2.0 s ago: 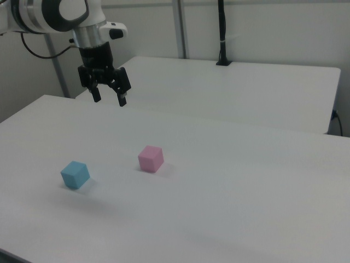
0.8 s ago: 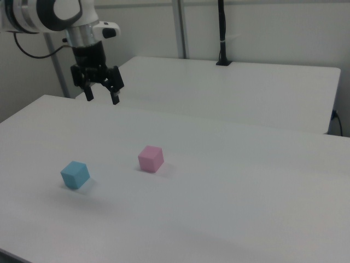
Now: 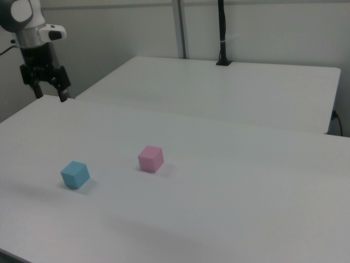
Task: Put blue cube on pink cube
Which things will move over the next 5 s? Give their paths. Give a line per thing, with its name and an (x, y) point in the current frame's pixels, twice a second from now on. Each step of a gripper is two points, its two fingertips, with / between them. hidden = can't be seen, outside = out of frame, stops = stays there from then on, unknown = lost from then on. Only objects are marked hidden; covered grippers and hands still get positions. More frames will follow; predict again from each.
blue cube: (75, 175) (75, 175) (75, 175) (75, 175) (76, 175) (75, 174) (74, 174) (74, 175) (73, 172) (70, 167) (74, 156)
gripper: (64, 101)/(42, 98) (59, 115)/(36, 112) (69, 147)/(48, 143) (73, 167)/(52, 162) (79, 173)/(58, 168) (81, 170)/(61, 165) (81, 169)/(62, 164) (81, 172)/(62, 166) (81, 177)/(66, 173) (78, 174)/(66, 170) (71, 155)/(58, 153)

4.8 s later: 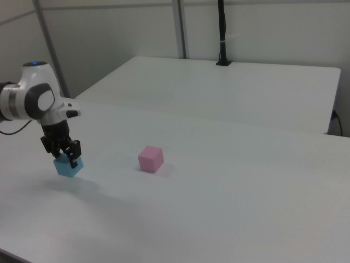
blue cube: (68, 164) (81, 146) (93, 129) (109, 121) (128, 127) (144, 134) (147, 141) (149, 144) stops
gripper: (74, 167)/(61, 164) (69, 143)/(56, 140) (83, 131)/(69, 128) (124, 120)/(111, 116) (150, 130)/(137, 127) (151, 137)/(137, 135) (155, 143)/(141, 141) (156, 147)/(142, 145) (158, 146)/(137, 142) (154, 132)/(132, 128) (136, 111)/(114, 106)

